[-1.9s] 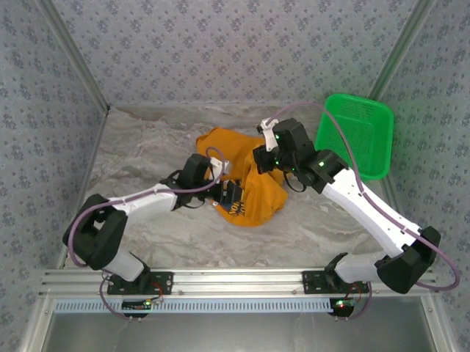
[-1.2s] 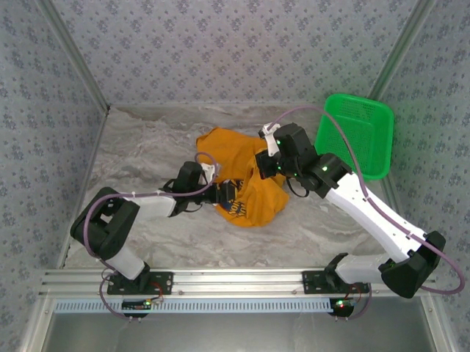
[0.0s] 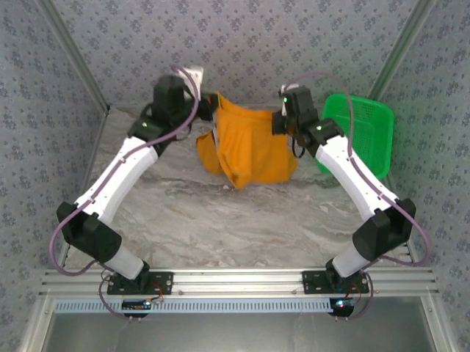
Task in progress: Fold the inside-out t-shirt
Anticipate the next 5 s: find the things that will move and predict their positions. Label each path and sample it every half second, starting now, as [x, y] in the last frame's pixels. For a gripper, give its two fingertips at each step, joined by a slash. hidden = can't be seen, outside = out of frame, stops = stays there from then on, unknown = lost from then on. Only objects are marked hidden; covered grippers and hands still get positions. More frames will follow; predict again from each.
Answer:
orange t-shirt: [248, 143] [244, 129] [250, 152] [245, 136] [249, 110] [251, 158] [251, 158] [245, 171] [240, 182] [239, 183] [237, 184]
robot's left gripper: [218, 97]/[218, 97] [210, 97]/[210, 97] [208, 77]/[208, 77] [202, 41]/[202, 41] [214, 139]/[215, 140] [195, 209]/[208, 213] [219, 187]/[237, 191] [241, 185]/[241, 185] [213, 210]/[226, 211] [230, 194]/[233, 194] [215, 198]/[215, 198]
robot's right gripper: [281, 117]/[281, 117] [295, 97]/[295, 96] [305, 80]/[306, 80] [293, 48]/[293, 48] [286, 128]/[287, 128] [286, 220]/[296, 219] [271, 190]/[283, 189] [268, 185]/[269, 185] [274, 202]/[281, 201] [248, 192]/[255, 191] [262, 199]/[263, 199]

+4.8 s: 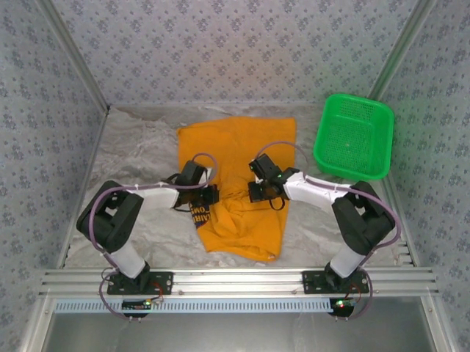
robot's left gripper: [218, 198]/[218, 198] [219, 200]/[219, 200] [224, 202]/[224, 202] [225, 200]/[225, 200] [226, 200]/[226, 200] [223, 191]/[223, 191] [218, 195]/[223, 193] [222, 184]/[232, 186] [224, 174]/[224, 174] [213, 184]/[219, 182] [212, 205]/[219, 203]
robot's right gripper: [255, 193]/[256, 193] [242, 196]/[247, 194] [234, 196]/[244, 191] [239, 191]/[246, 187] [237, 192]/[237, 191] [239, 188]/[239, 188] [251, 194]/[257, 191] [248, 195]/[256, 192] [239, 194]/[239, 194] [213, 243]/[216, 234] [224, 208]/[233, 202]

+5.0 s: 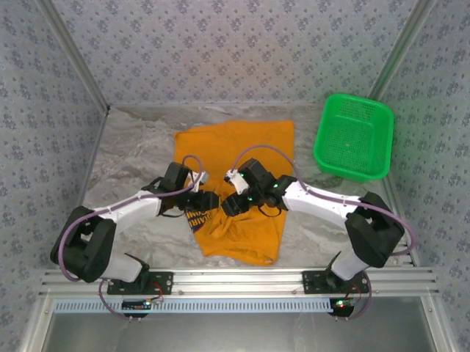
orange t-shirt: [236, 188] [236, 188] [236, 188] [236, 188] [236, 188] [236, 185] [236, 170] [236, 162] [234, 159] [248, 127] [248, 143]
robot's left gripper: [212, 205]/[220, 204] [199, 196]/[202, 194] [173, 195]/[183, 188] [210, 197]/[222, 197] [272, 224]/[276, 240] [281, 242]/[280, 253] [278, 182]/[278, 182] [277, 170]/[277, 170] [267, 149]/[267, 149] [219, 57]/[219, 57] [195, 85]/[195, 85]
robot's right gripper: [224, 208]/[233, 202] [214, 200]/[214, 200] [201, 204]/[210, 199] [270, 204]/[283, 202] [296, 210]/[309, 215] [304, 205]/[315, 212] [299, 203]/[310, 210] [250, 224]/[265, 223] [251, 209]/[252, 209] [288, 119]/[288, 119] [296, 105]/[297, 105]

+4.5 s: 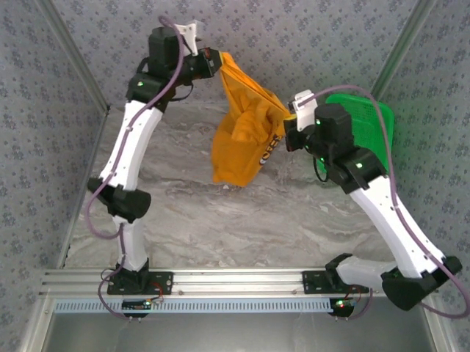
orange t-shirt: [248, 127] [248, 143] [243, 147] [237, 148] [231, 149] [231, 149] [232, 152] [235, 161] [239, 170] stops
robot's left gripper: [219, 57]/[219, 57] [195, 86]/[195, 86] [190, 45]/[190, 45] [174, 60]/[174, 60] [162, 213]/[172, 204] [174, 189]/[186, 182] [184, 183]/[196, 178] [188, 205]/[199, 200] [206, 184]/[219, 180] [213, 190]/[213, 189] [206, 206]/[215, 203]
robot's right gripper: [287, 120]/[288, 119] [297, 106]/[297, 106] [286, 54]/[287, 53] [283, 65]/[283, 65] [269, 205]/[279, 195] [224, 192]/[235, 183] [229, 195]/[229, 194] [259, 221]/[260, 220] [245, 181]/[257, 177] [254, 176]/[254, 176] [257, 194]/[266, 190]

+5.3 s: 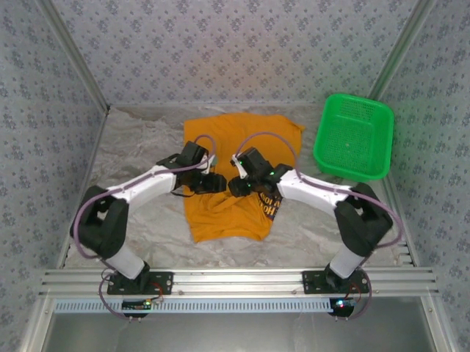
orange t-shirt: [238, 172] [238, 172] [237, 177] [237, 180] stops
robot's left gripper: [214, 190]/[225, 188] [224, 186]/[224, 186] [219, 213]/[224, 210] [215, 208]/[224, 205] [219, 206]/[225, 205] [216, 213]/[224, 211] [229, 206]/[238, 206] [238, 208]/[238, 208] [220, 208]/[224, 207] [218, 203]/[228, 203] [231, 212]/[237, 212]
robot's right gripper: [233, 187]/[243, 183] [242, 196]/[243, 196] [246, 221]/[251, 217] [237, 209]/[244, 204] [234, 198]/[235, 198] [261, 207]/[267, 206] [255, 206]/[262, 203] [253, 206]/[253, 206] [257, 212]/[257, 212] [253, 206]/[260, 203] [255, 209]/[256, 208]

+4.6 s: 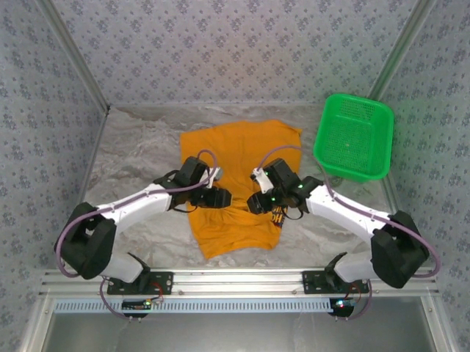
robot's left gripper: [221, 202]/[231, 202] [232, 210]/[237, 210] [234, 196]/[240, 196] [235, 205]/[240, 205] [235, 199]/[242, 199] [230, 199]/[238, 199] [232, 217]/[239, 217] [241, 225]/[241, 225] [232, 224]/[240, 225] [242, 216]/[244, 216] [243, 217]/[243, 217]
robot's right gripper: [250, 206]/[258, 202] [254, 204]/[254, 204] [254, 199]/[256, 198] [260, 204]/[269, 200] [251, 210]/[251, 209] [244, 239]/[244, 238] [249, 206]/[256, 202] [267, 214]/[268, 214] [256, 214]/[264, 211] [258, 217]/[259, 217] [261, 218]/[267, 216]

